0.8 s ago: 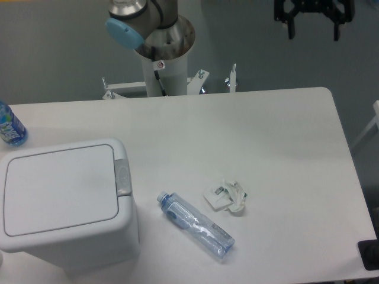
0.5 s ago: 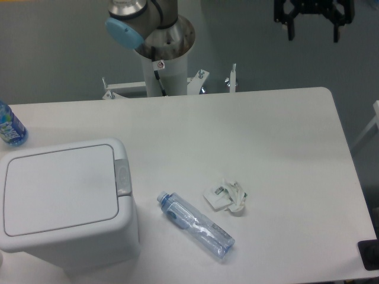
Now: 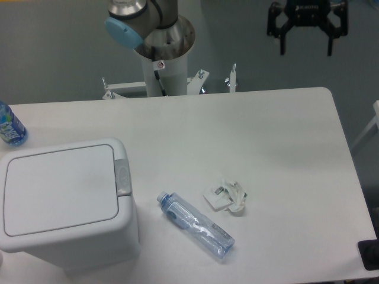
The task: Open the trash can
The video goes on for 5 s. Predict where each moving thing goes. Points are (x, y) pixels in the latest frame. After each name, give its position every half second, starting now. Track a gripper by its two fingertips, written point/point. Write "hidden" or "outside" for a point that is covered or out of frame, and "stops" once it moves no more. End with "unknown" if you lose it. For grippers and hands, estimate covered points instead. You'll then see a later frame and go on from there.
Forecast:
gripper: (330, 51)/(287, 51) (280, 94)/(236, 93) (238, 144)/(195, 144) (204, 166)/(161, 166) (185, 172)/(140, 171) (168, 180)/(122, 177) (168, 180)/(123, 177) (168, 181)/(123, 178) stops

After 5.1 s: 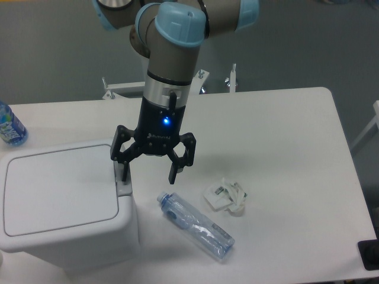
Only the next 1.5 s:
white trash can lid: (60, 190) (20, 176) (12, 182) (8, 186)
gripper: (170, 182)/(125, 179) (170, 183)/(126, 181) (194, 176)/(147, 174) (309, 128)/(262, 139)

